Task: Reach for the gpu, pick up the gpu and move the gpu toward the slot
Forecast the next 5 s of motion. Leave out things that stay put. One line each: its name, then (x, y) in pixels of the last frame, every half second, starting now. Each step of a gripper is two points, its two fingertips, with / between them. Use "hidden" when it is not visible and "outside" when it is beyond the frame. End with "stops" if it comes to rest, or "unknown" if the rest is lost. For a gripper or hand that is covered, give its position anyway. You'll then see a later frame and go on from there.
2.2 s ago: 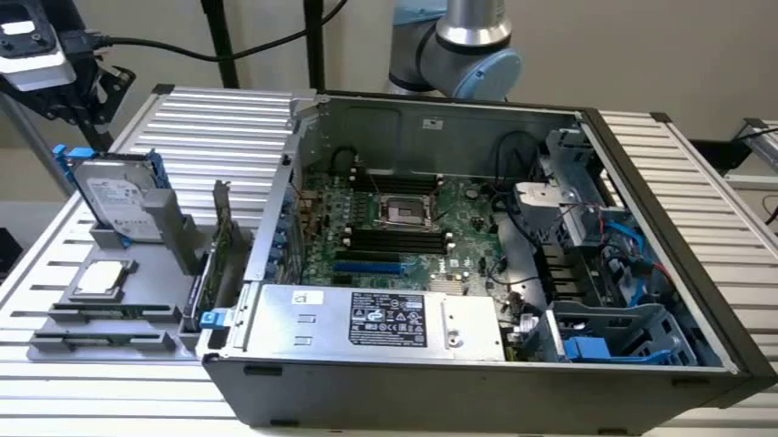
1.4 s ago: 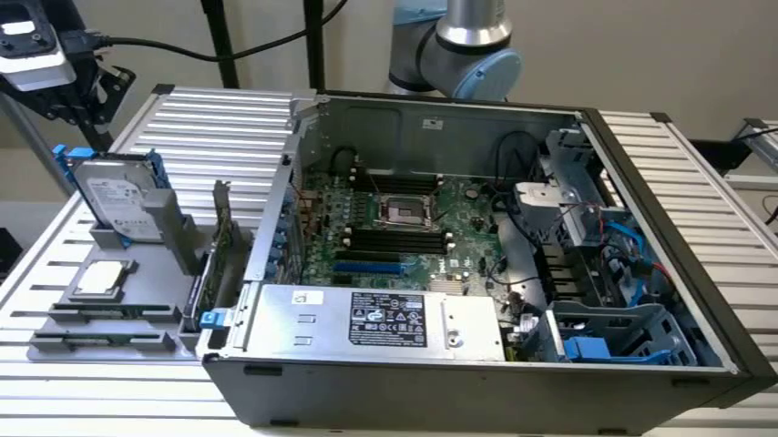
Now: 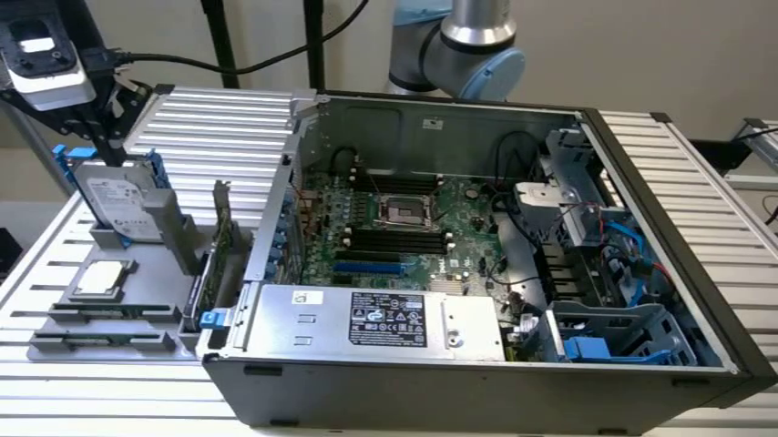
black two-finger gripper: (111, 165)/(120, 164) (118, 172)/(128, 171) (128, 181)/(138, 180) (139, 189)/(148, 188) (151, 199)/(161, 198) (164, 209)/(174, 208) (173, 216)/(183, 215) (179, 220)/(188, 219) (184, 224)/(193, 223) stops

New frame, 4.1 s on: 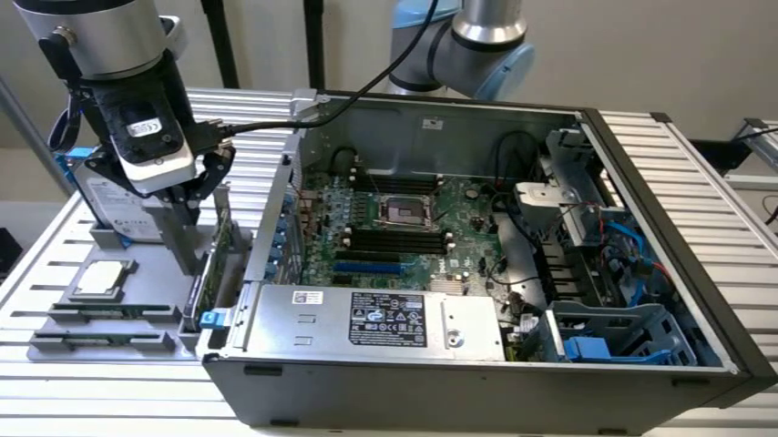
black two-finger gripper: (185, 225)/(194, 223) (185, 225)/(194, 223) (182, 225)/(198, 223) (174, 225)/(205, 223) (167, 225)/(213, 223) (169, 228)/(214, 226) (172, 233)/(216, 231) (175, 238)/(218, 237) (179, 245)/(219, 243) stops

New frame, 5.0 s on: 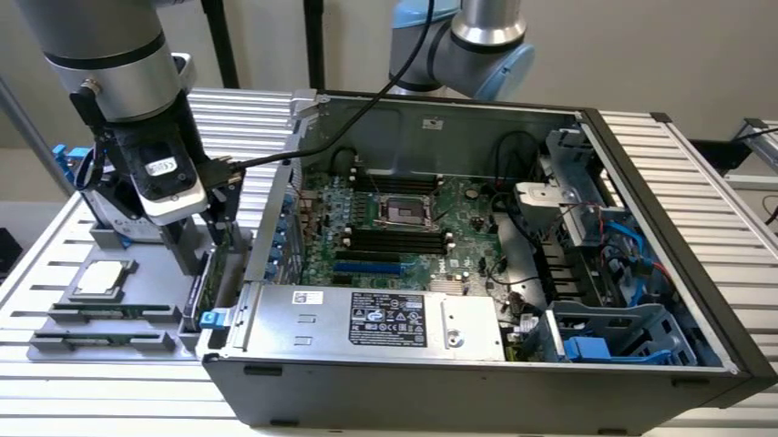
black two-finger gripper: (180, 248)/(220, 245) (181, 248)/(221, 246) (182, 250)/(222, 248) (184, 256)/(223, 253) (187, 261)/(225, 259) (189, 267)/(227, 265) (190, 270)/(227, 268) (190, 273)/(227, 271) stops

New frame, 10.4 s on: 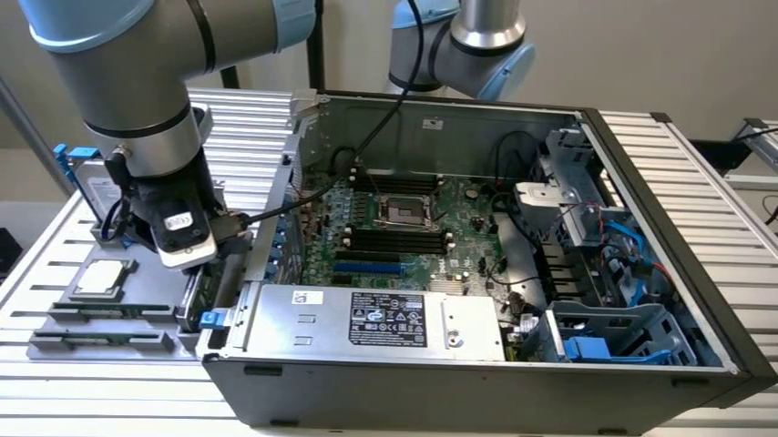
green graphics card: (209, 268) (209, 268) (209, 268) (209, 267) (208, 266) (207, 264) (204, 260) (201, 256) (197, 248) (190, 238) (183, 227)
black two-finger gripper: (203, 280)/(215, 279) (203, 280)/(215, 279) (203, 280)/(215, 278) (203, 279)/(215, 278) (202, 277)/(214, 276) (200, 275)/(213, 273) (197, 271)/(210, 269) (193, 265)/(206, 263) (187, 255)/(201, 254) (179, 239)/(194, 238) (172, 223)/(187, 222)

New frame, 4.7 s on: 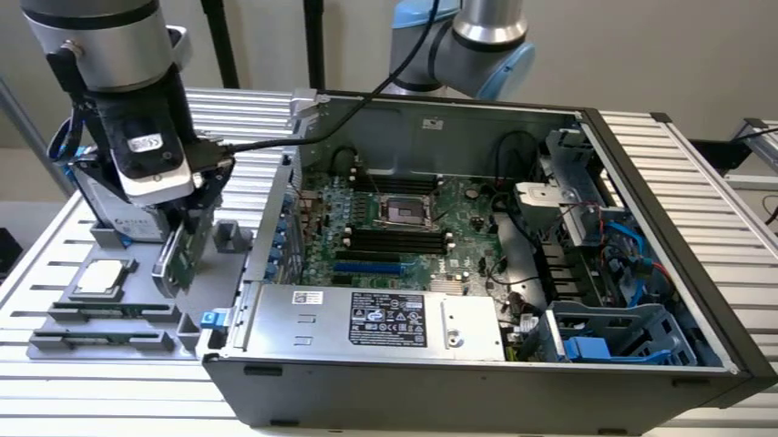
green graphics card: (187, 234) (180, 223) (175, 211) (172, 197) (174, 180) (189, 167) (210, 158) (236, 153) (261, 152) (286, 152) (313, 152)
black two-finger gripper: (176, 233)/(191, 232) (169, 217)/(185, 216) (162, 201)/(180, 200) (157, 185)/(177, 185) (157, 164)/(180, 165) (172, 144)/(197, 146) (195, 134)/(220, 137) (221, 131)/(247, 134) (249, 132)/(274, 135) (277, 133)/(302, 136) (304, 134)/(329, 137)

